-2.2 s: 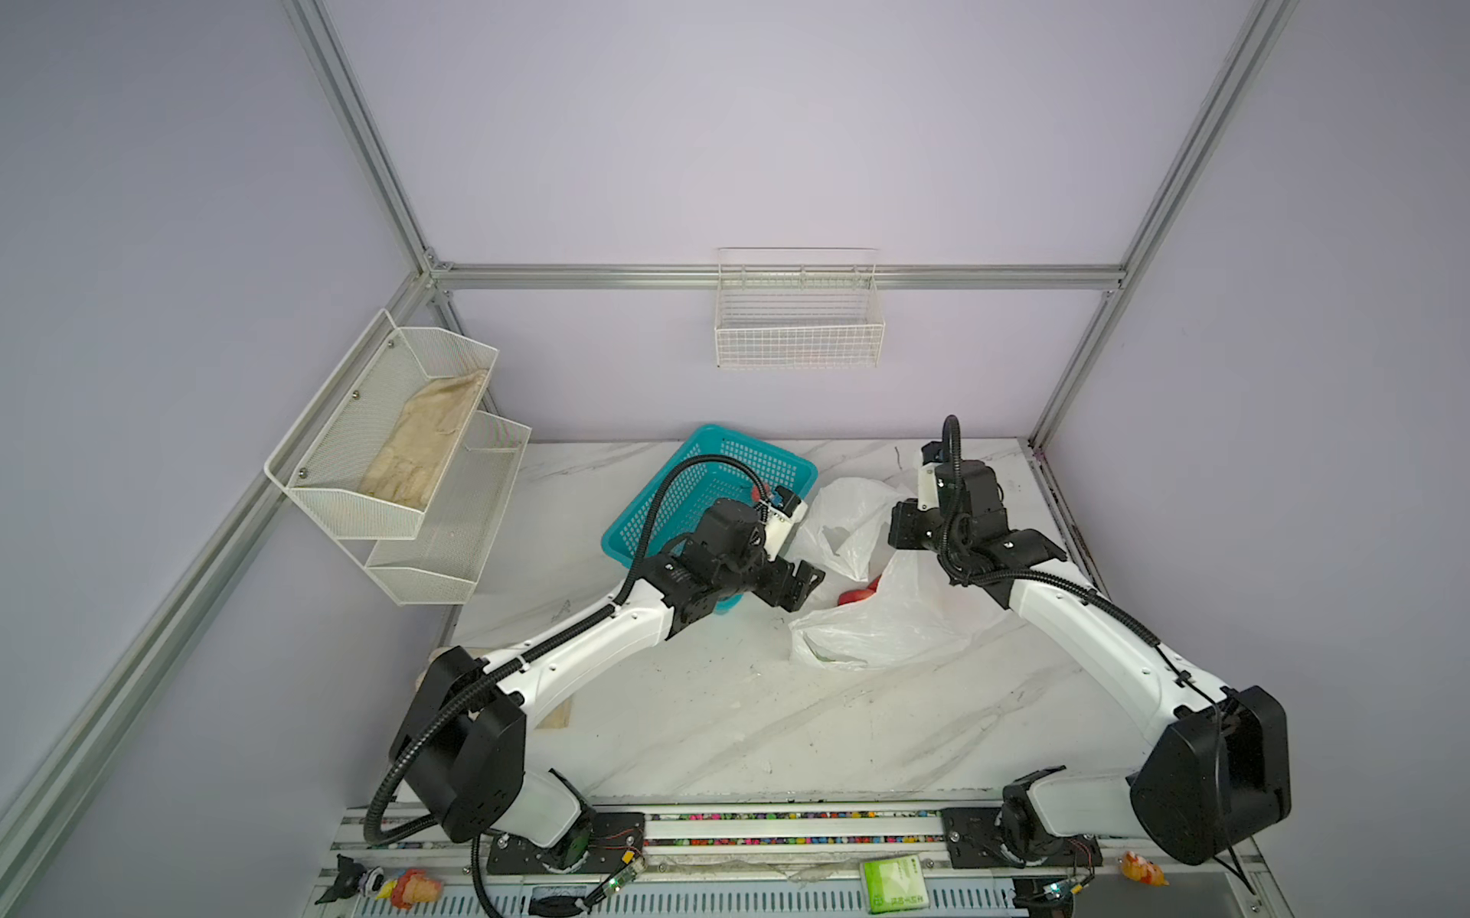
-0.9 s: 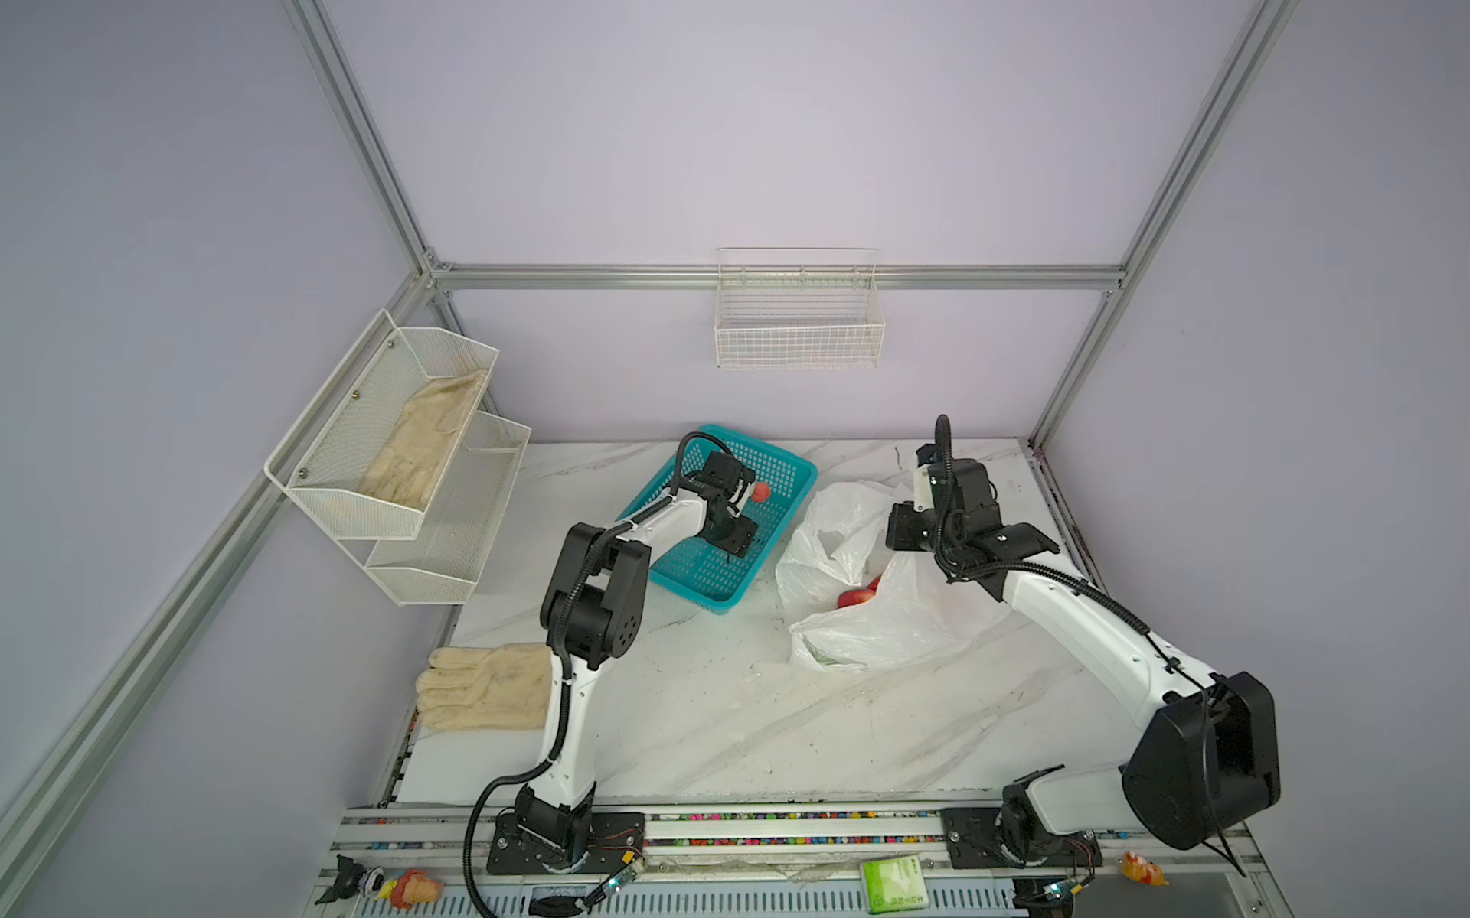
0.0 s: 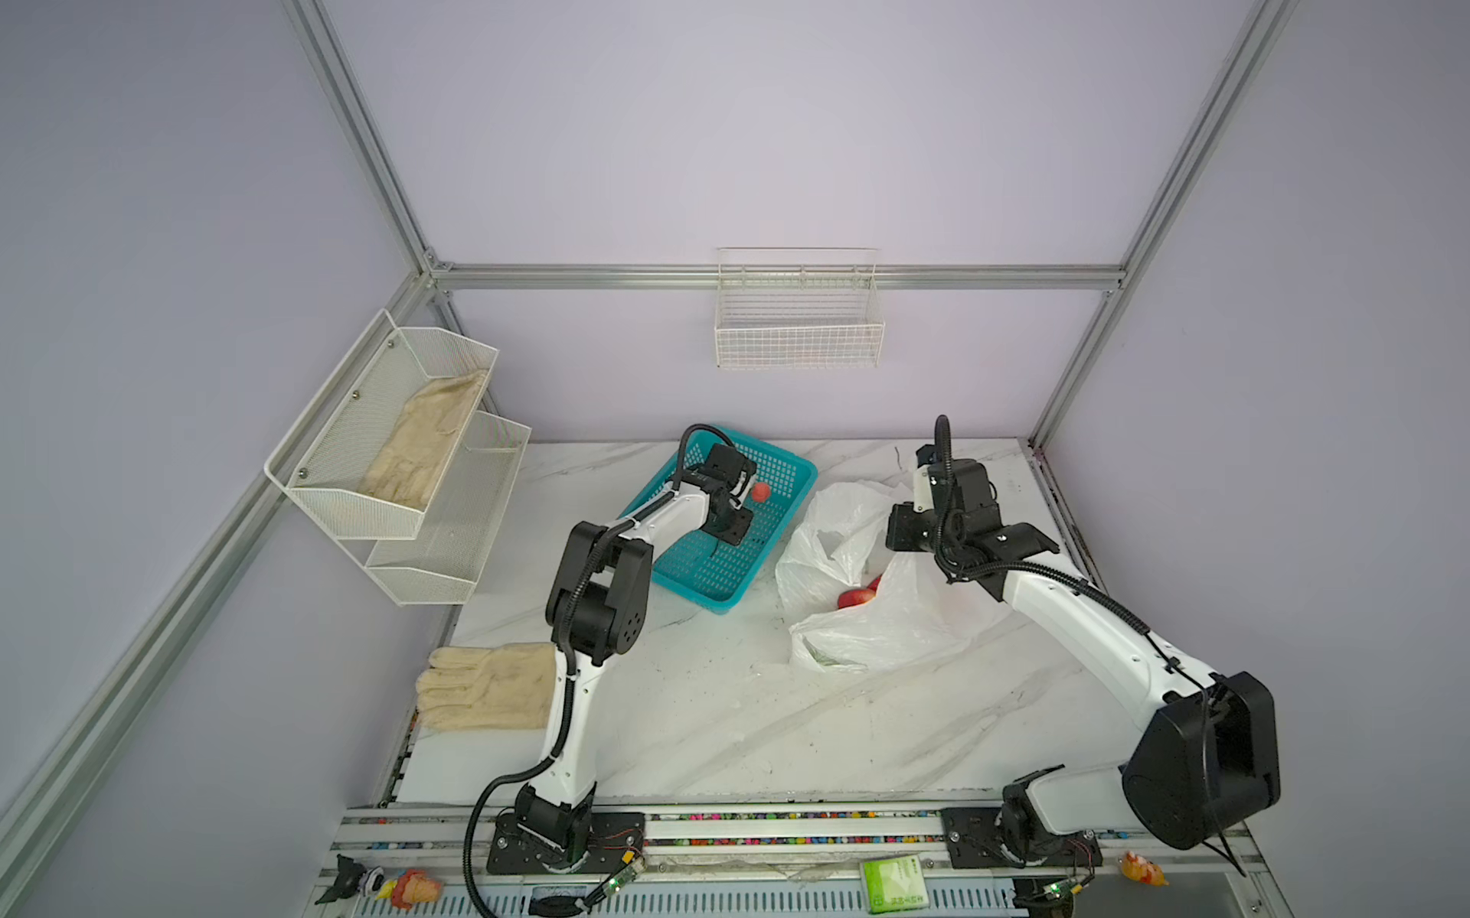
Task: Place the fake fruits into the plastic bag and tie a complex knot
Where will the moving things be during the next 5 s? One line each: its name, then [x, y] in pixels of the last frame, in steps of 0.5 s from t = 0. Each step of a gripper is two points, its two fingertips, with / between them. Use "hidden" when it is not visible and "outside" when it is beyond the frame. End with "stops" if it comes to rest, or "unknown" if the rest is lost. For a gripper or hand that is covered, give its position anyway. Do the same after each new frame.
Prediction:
beige fake fruit: hidden hidden [825, 593] [848, 567] hidden hidden [875, 549] stops
robot's left gripper: [724, 523]/[740, 531] [756, 508]/[774, 516] [827, 597]/[842, 607] [845, 560]/[860, 566] [845, 549]/[869, 557] [828, 517]/[861, 533] [726, 483]/[767, 493] [732, 490]/[770, 497] [747, 485]/[773, 490] [752, 489]/[769, 493] [750, 476]/[768, 482]

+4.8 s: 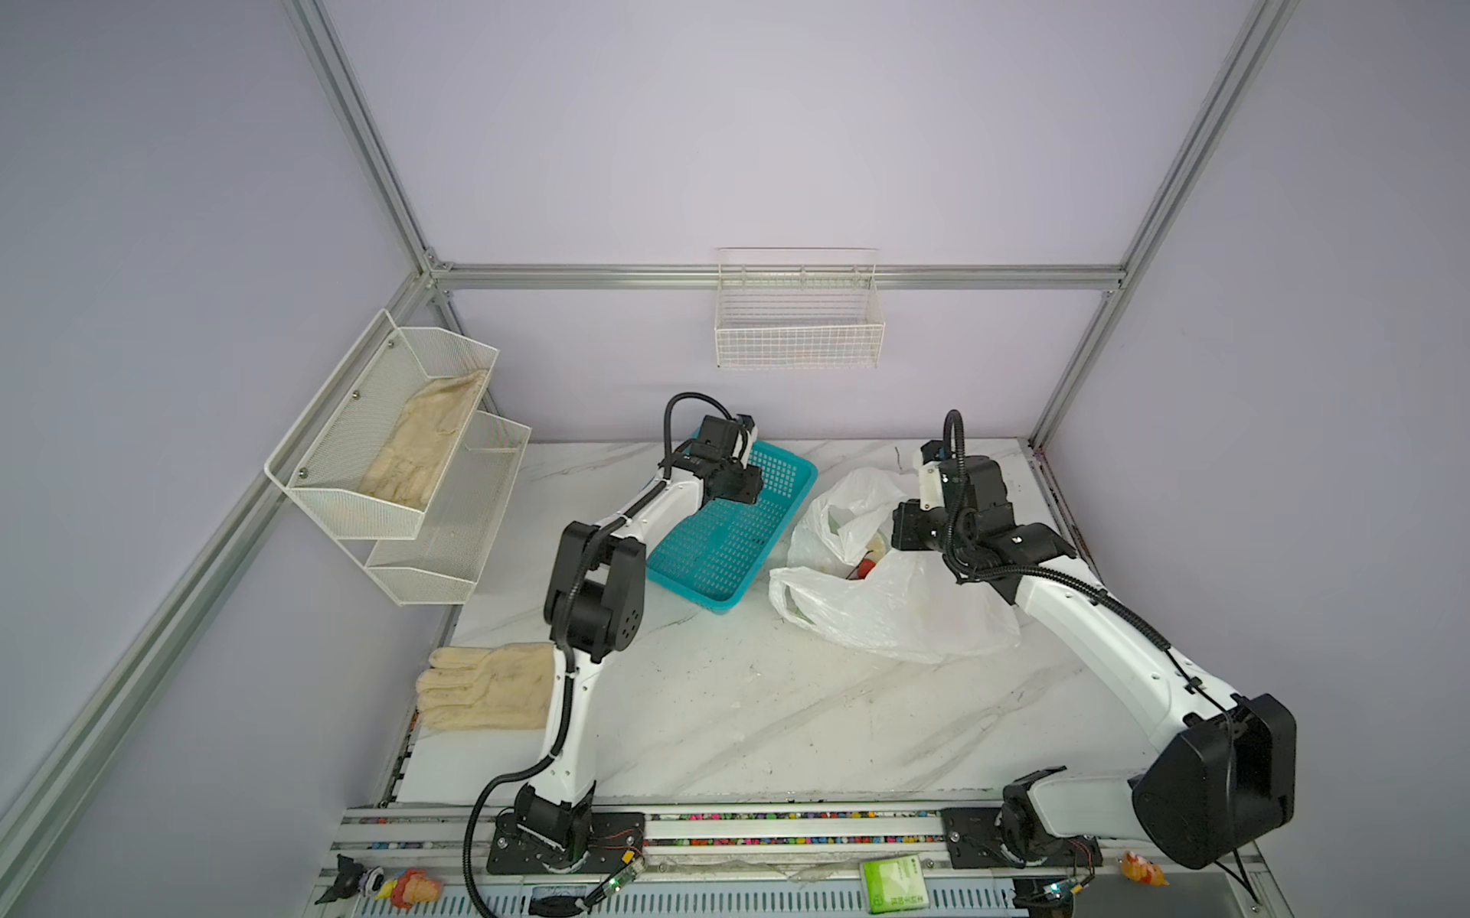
small red fake fruit: hidden [796, 522] [854, 587] [864, 562] hidden [864, 578] [864, 578] [864, 578] [868, 573] [877, 562] [866, 557]
robot's left gripper: [746, 481]/[763, 485] [797, 532]/[812, 542] [852, 586]/[865, 597] [870, 553]/[886, 560] [862, 547]/[897, 561] [816, 538]/[852, 565] [789, 542]/[821, 566] [807, 514]/[842, 538] [825, 525]/[835, 531] [851, 501]/[851, 501] [836, 490]/[837, 490]
robot's right gripper: [897, 514]/[897, 514] [888, 514]/[888, 514] [878, 510]/[878, 510] [871, 513]/[871, 513] [879, 509]/[879, 509] [894, 515]/[894, 515] [896, 515]/[896, 515] [896, 515]/[896, 515] [897, 514]/[897, 514] [885, 487]/[886, 487] [880, 481]/[927, 479]

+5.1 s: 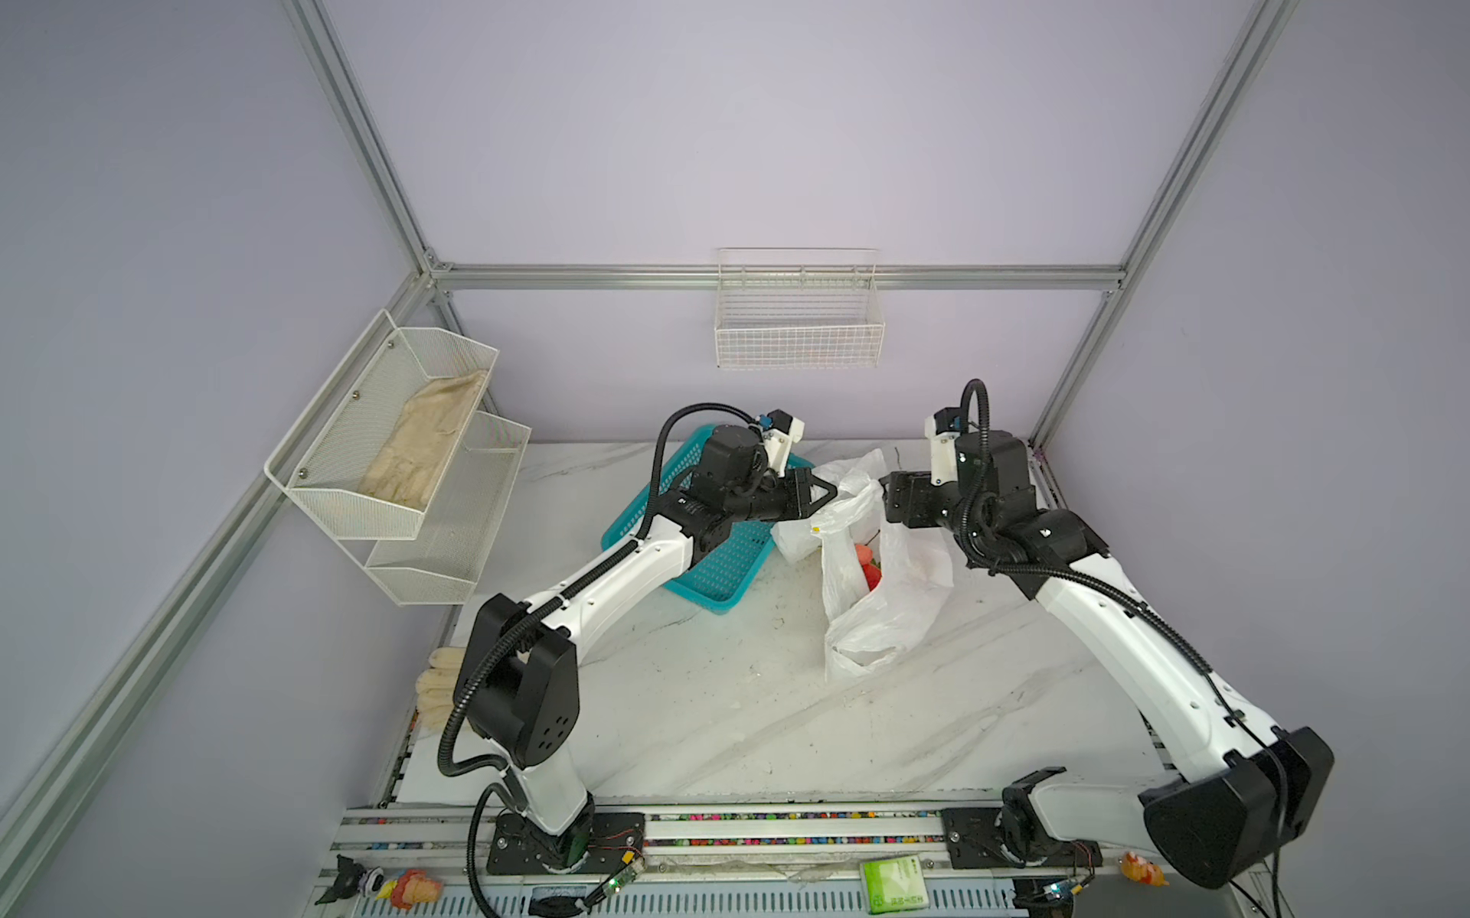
white plastic bag with lemon print: [877, 565] [864, 567] [866, 563] [866, 555] [860, 549] [848, 560] [843, 583] [843, 579] [843, 578] [843, 578] [828, 571]
robot's left gripper: [835, 491]/[836, 491] [824, 501]/[825, 501] [818, 504]/[819, 504] [816, 507]/[817, 507] [814, 508]/[814, 508] [809, 485]/[810, 485] [760, 540]/[761, 540] [704, 539]/[742, 549] [809, 559]/[839, 612] [825, 548]/[837, 576] [824, 517]/[824, 518]
robot's right gripper: [880, 484]/[929, 481] [824, 595]/[860, 581] [813, 661]/[842, 645] [801, 680]/[831, 659] [805, 663]/[818, 654] [919, 508]/[919, 508] [913, 457]/[913, 457] [867, 467]/[868, 467] stops

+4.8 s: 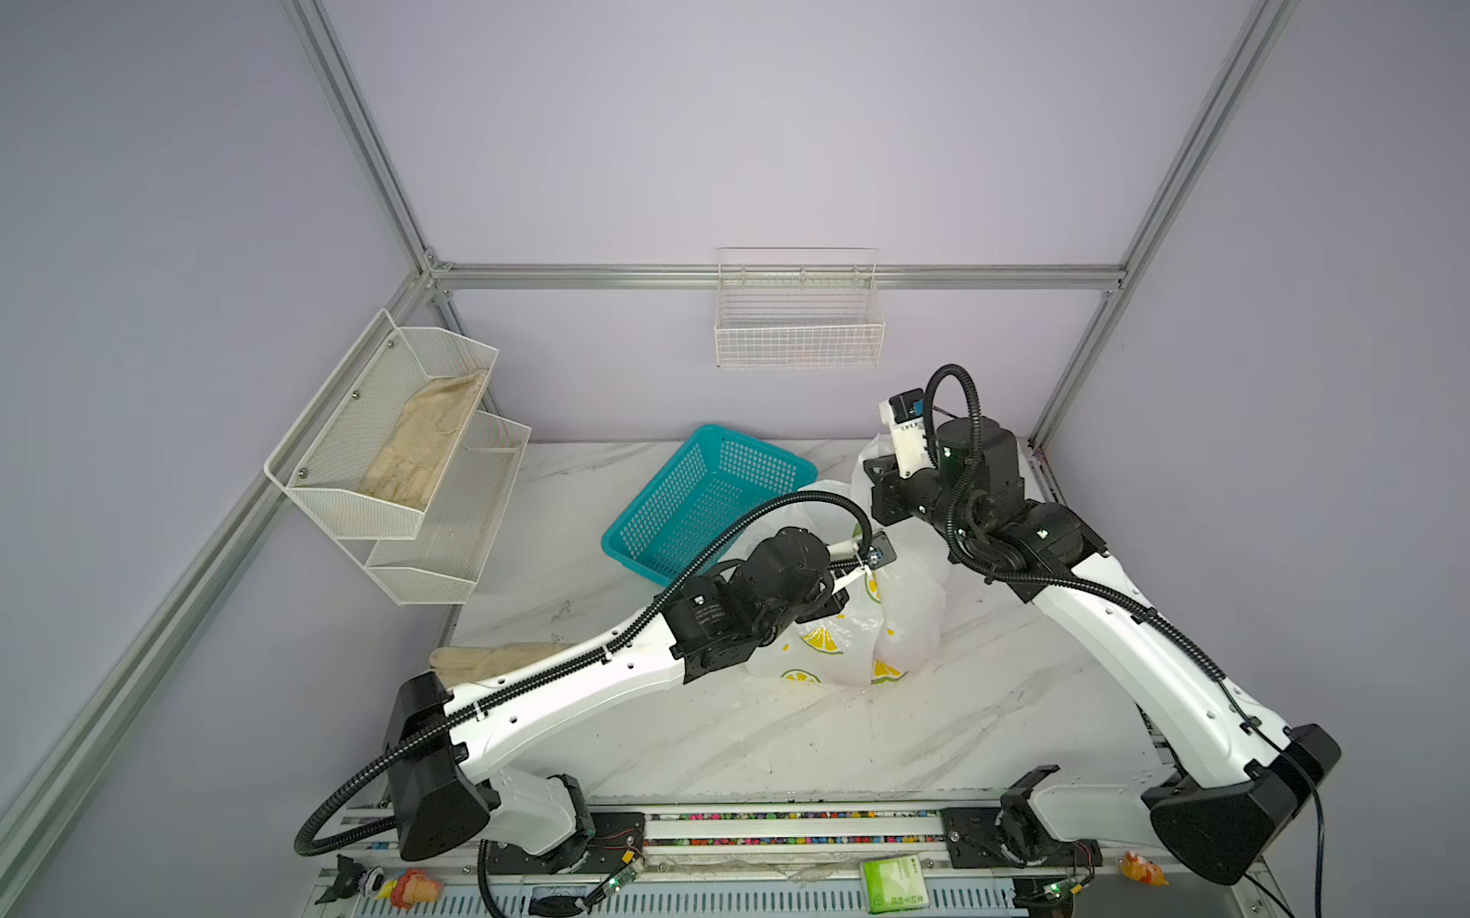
white plastic bag with lemon print: [843, 578] [805, 559] [815, 550] [796, 558] stops
robot's left gripper: [835, 547]/[835, 548] [764, 449]/[765, 449] [713, 450]/[714, 450] [676, 450]/[677, 449] [696, 444]/[696, 444] [710, 448]/[711, 448] [716, 458]/[716, 458] [717, 469]/[737, 475] [717, 430]/[753, 455] [750, 458]/[768, 473] [756, 454]/[757, 454]
robot's right gripper: [869, 463]/[869, 463] [886, 440]/[886, 440] [912, 429]/[912, 429] [896, 437]/[897, 437] [881, 437]/[913, 427] [811, 443]/[860, 409] [719, 552]/[743, 518] [740, 524]/[740, 524] [737, 533]/[737, 533] [739, 535]/[739, 535] [747, 527]/[748, 526]

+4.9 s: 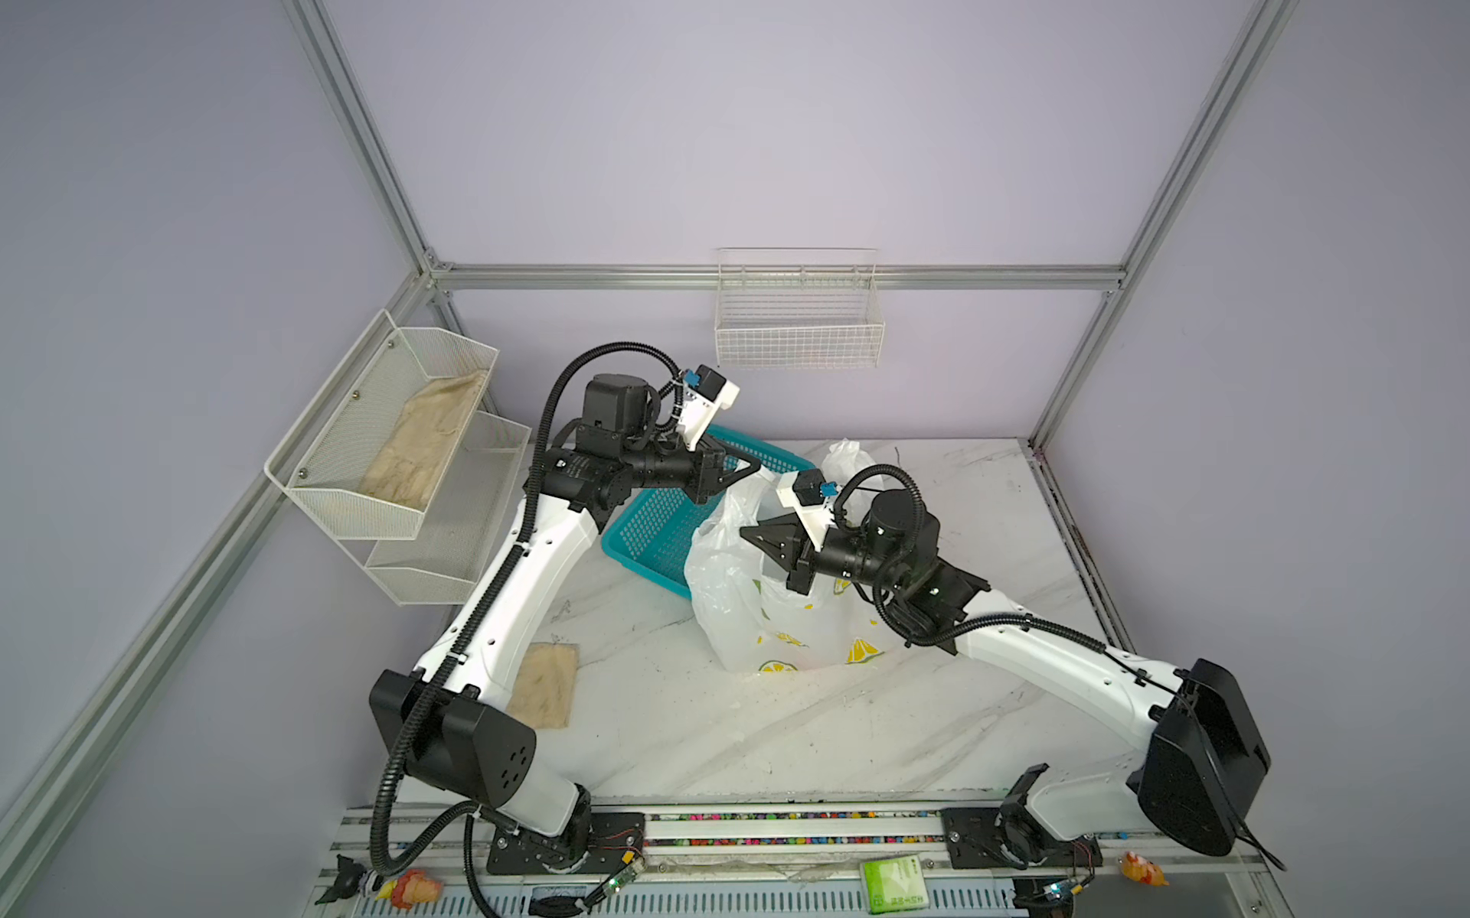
robot's left gripper: [759, 462]/[760, 463] [738, 450]/[739, 450] [745, 453]/[745, 453] [745, 452]/[746, 452] [741, 447]/[742, 447] [732, 443]/[732, 443] [731, 445]/[732, 444] [731, 445]/[731, 445] [732, 447]/[733, 446] [719, 462]/[740, 463] [745, 468]/[754, 474]
robot's right gripper: [743, 529]/[743, 529] [756, 529]/[789, 487] [722, 523]/[762, 470] [737, 513]/[744, 499] [736, 529]/[763, 486] [719, 514]/[771, 477] [692, 535]/[748, 511] [696, 497]/[754, 478] [724, 496]/[739, 490] [745, 524]/[746, 524] [739, 529]/[739, 528]

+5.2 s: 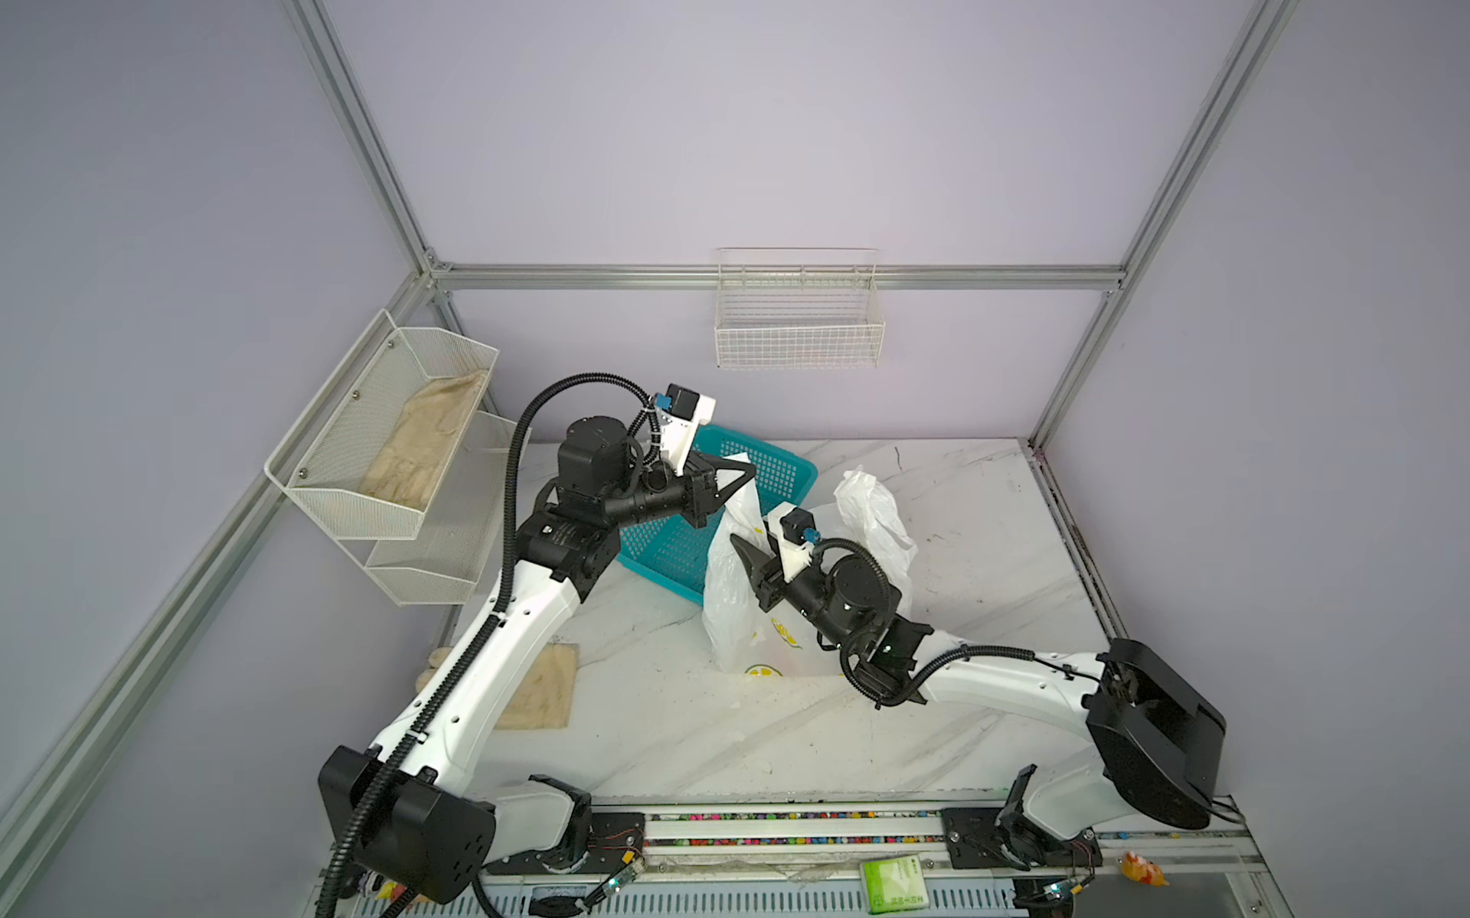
white plastic bag with lemon print: [804, 581] [806, 575] [795, 577] [788, 578] [790, 571] [793, 567] [794, 562] [791, 558] [795, 560] [791, 558] [769, 565]
robot's left gripper: [754, 468]/[754, 469] [757, 466]/[758, 467] [754, 459]/[755, 460] [749, 465]/[749, 465] [746, 452]/[747, 452] stops
robot's right gripper: [732, 536]/[751, 521] [706, 530]/[744, 484] [706, 539]/[713, 522] [717, 553]/[723, 540] [724, 553]/[745, 521] [710, 535]/[756, 498] [687, 525]/[743, 505] [680, 511]/[740, 495] [691, 526]/[754, 496] [677, 498]/[734, 472] [721, 513]/[737, 508]

